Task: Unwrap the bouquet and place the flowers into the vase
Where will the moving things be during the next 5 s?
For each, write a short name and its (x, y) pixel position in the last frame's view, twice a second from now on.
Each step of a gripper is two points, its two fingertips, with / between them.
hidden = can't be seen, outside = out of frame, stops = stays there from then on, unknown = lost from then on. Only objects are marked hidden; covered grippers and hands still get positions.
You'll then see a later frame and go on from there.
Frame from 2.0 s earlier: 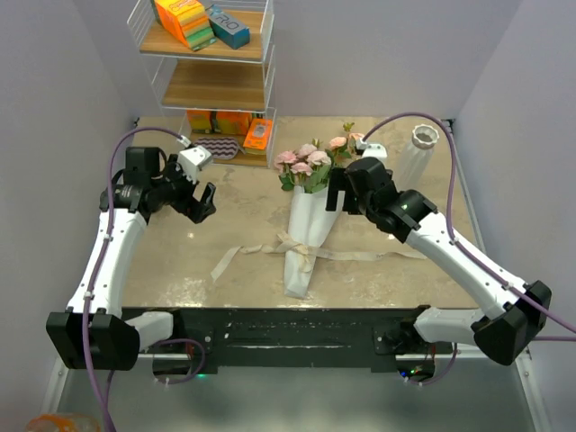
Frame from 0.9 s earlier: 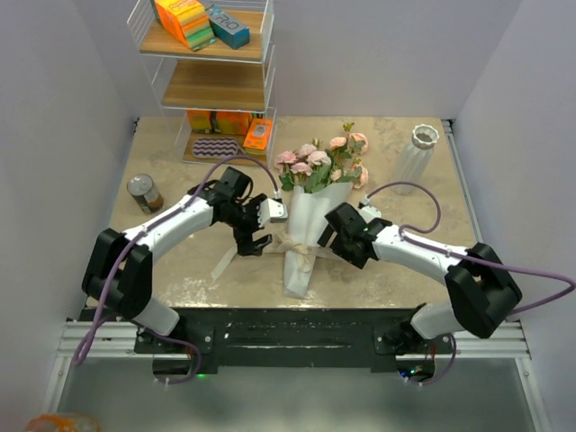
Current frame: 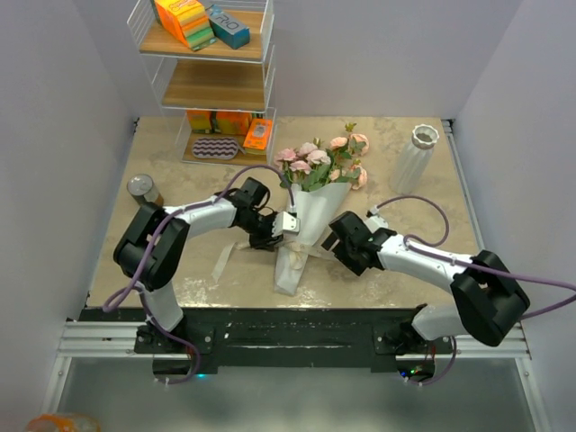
robot's left gripper: (275, 244)/(274, 250) (271, 243)/(271, 243) (270, 242)/(270, 242) (270, 240)/(270, 240) (270, 238)/(270, 238) (262, 242)/(262, 242) (265, 243)/(265, 243) (270, 236)/(270, 236) (269, 236)/(269, 236) (266, 237)/(266, 237) (262, 236)/(262, 236)
robot's right gripper: (327, 247)/(347, 264) (313, 243)/(332, 259) (320, 255)/(320, 255) (324, 224)/(332, 226) (307, 257)/(325, 252) (306, 255)/(326, 250) (318, 251)/(318, 251) (315, 255)/(332, 252) (305, 248)/(322, 245) (326, 249)/(326, 249) (317, 260)/(336, 255)

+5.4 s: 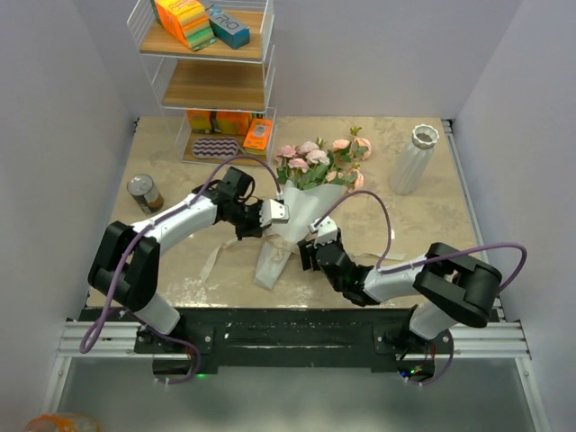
cream ribbon: (300, 251) (300, 251) (299, 249) (298, 245) (296, 240) (294, 241) (292, 246) (292, 252) stops
robot's left gripper: (261, 236)/(261, 236) (260, 237)/(260, 237) (260, 237)/(260, 237) (260, 237)/(260, 237) (262, 233)/(262, 233) (245, 208)/(245, 208) (213, 208)/(216, 214) (222, 173)/(236, 202) (257, 211)/(263, 232) (280, 188)/(280, 212) (288, 202)/(288, 203)
robot's right gripper: (300, 249)/(321, 241) (293, 256)/(315, 242) (288, 261)/(307, 247) (299, 247)/(299, 247) (322, 233)/(322, 233) (367, 211)/(367, 211) (399, 208)/(407, 213) (383, 187)/(416, 202) (346, 200)/(377, 205) (331, 205)/(361, 205) (333, 205)/(362, 205)

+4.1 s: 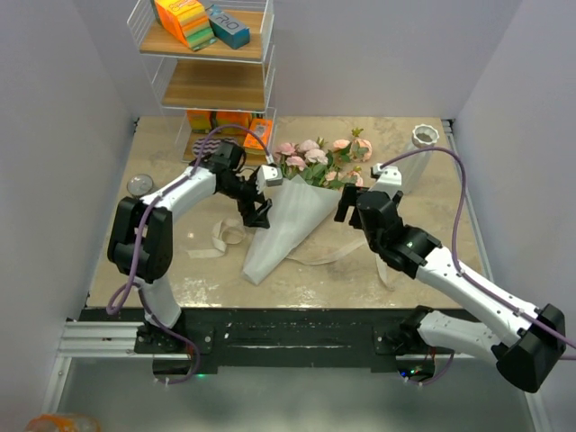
white wrapping paper: (291, 225) (290, 226) (290, 226) (292, 225) (296, 223) (301, 221) (304, 226) (306, 236) (309, 247) (310, 248) (323, 252)
long peach rose stem: (316, 198) (316, 198) (317, 198) (317, 196) (318, 192) (319, 188) stops
peach rose stem: (311, 211) (312, 211) (312, 211) (313, 208) (314, 204) (315, 199) stops
robot's left gripper: (265, 203)/(269, 226) (284, 186)/(283, 208) (290, 202)/(290, 202) (301, 186)/(301, 186) (299, 171)/(300, 202) (242, 189)/(252, 209) (259, 205)/(268, 230) (277, 208)/(282, 236) (238, 188)/(251, 214) (235, 204)/(249, 228) (258, 216)/(266, 243)
robot's right gripper: (340, 202)/(371, 206) (330, 205)/(359, 205) (334, 206)/(363, 206) (337, 207)/(366, 207) (340, 204)/(371, 205) (342, 204)/(373, 204) (345, 200)/(376, 201) (342, 207)/(373, 209) (317, 233)/(341, 236) (308, 229)/(328, 234) (326, 222)/(346, 230)

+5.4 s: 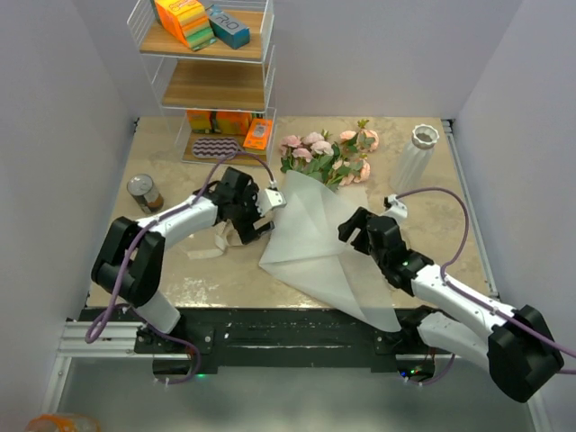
white wrapping paper: (328, 251) (328, 251) (328, 251) (328, 251) (325, 246) (322, 247) (318, 249) (310, 246) (301, 243) stops
robot's left gripper: (248, 211)/(258, 237) (233, 165)/(248, 195) (230, 175)/(245, 204) (224, 173)/(242, 201) (211, 155)/(235, 180) (206, 154)/(231, 178) (169, 130)/(202, 149) (105, 116)/(148, 122) (115, 118)/(154, 124) (150, 138)/(181, 150) (159, 145)/(189, 158)
robot's right gripper: (340, 227)/(361, 236) (334, 234)/(354, 243) (336, 227)/(342, 230) (330, 206)/(330, 206) (277, 187)/(277, 187) (221, 202)/(232, 198) (204, 201)/(228, 192) (195, 205)/(217, 194) (286, 155)/(311, 150) (298, 213)/(322, 211) (296, 213)/(316, 211)

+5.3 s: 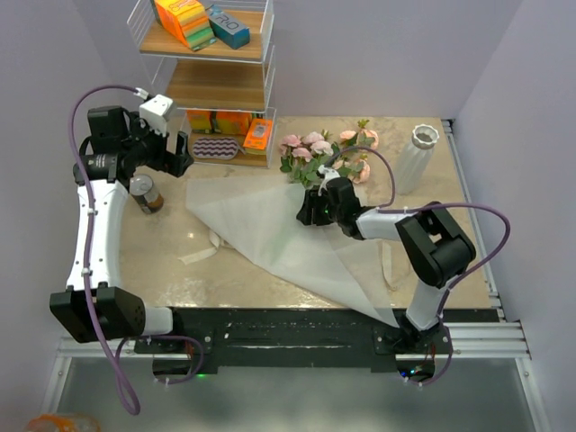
white wrapping paper: (301, 243) (299, 240) (299, 247) (289, 255) (284, 259) stops
long peach rose stem: (323, 189) (323, 189) (323, 189) (323, 189) (323, 189) (323, 189) (323, 189) (323, 189) (323, 189) (315, 183) (317, 176)
peach rose stem: (320, 197) (320, 197) (320, 197) (320, 197) (320, 197) (320, 197) (320, 197) (320, 197) (320, 196) (315, 193) (321, 183)
robot's left gripper: (163, 145)/(192, 159) (164, 145)/(195, 160) (171, 146)/(202, 162) (177, 146)/(207, 162) (176, 146)/(206, 162) (175, 151)/(205, 167) (177, 157)/(207, 175) (179, 161)/(207, 180) stops
robot's right gripper: (298, 216)/(310, 215) (298, 204)/(298, 204) (286, 221)/(286, 221) (275, 283)/(283, 274) (268, 226)/(289, 220) (282, 209)/(289, 209) (287, 209)/(300, 211) (295, 203)/(305, 204) (299, 205)/(306, 207) (304, 205)/(304, 205) (312, 187)/(312, 187)

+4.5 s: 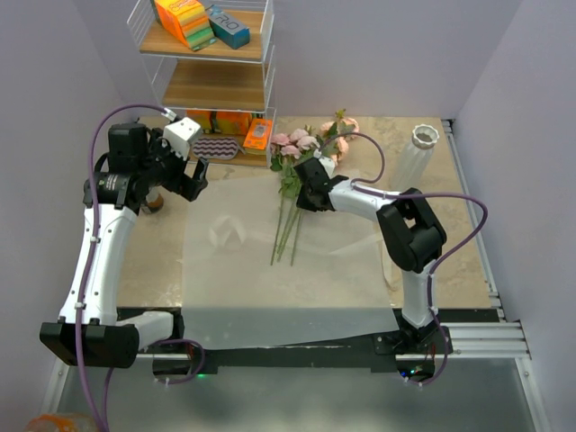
long peach rose stem: (315, 184) (317, 176) (321, 183) (324, 190) (328, 197) stops
peach rose stem: (315, 193) (321, 183) (325, 193) (328, 203) (332, 213) (334, 210) (340, 193) (366, 132) (414, 63) (456, 57) (493, 52)
robot's left gripper: (178, 163)/(206, 183) (178, 163)/(207, 183) (180, 168)/(208, 187) (181, 167)/(209, 187) (182, 174)/(209, 193) (182, 173)/(210, 193) (183, 173)/(210, 193) (183, 173)/(210, 193) (185, 170)/(211, 189) (195, 168)/(218, 186) (200, 156)/(222, 175)
robot's right gripper: (303, 205)/(303, 205) (312, 189)/(312, 190) (321, 197)/(321, 197) (324, 205)/(331, 205) (323, 210)/(333, 211) (329, 213)/(333, 214) (335, 190)/(337, 190) (361, 132)/(363, 132) (413, 50)/(415, 51) (462, 40)/(464, 41) (486, 52)/(487, 53)

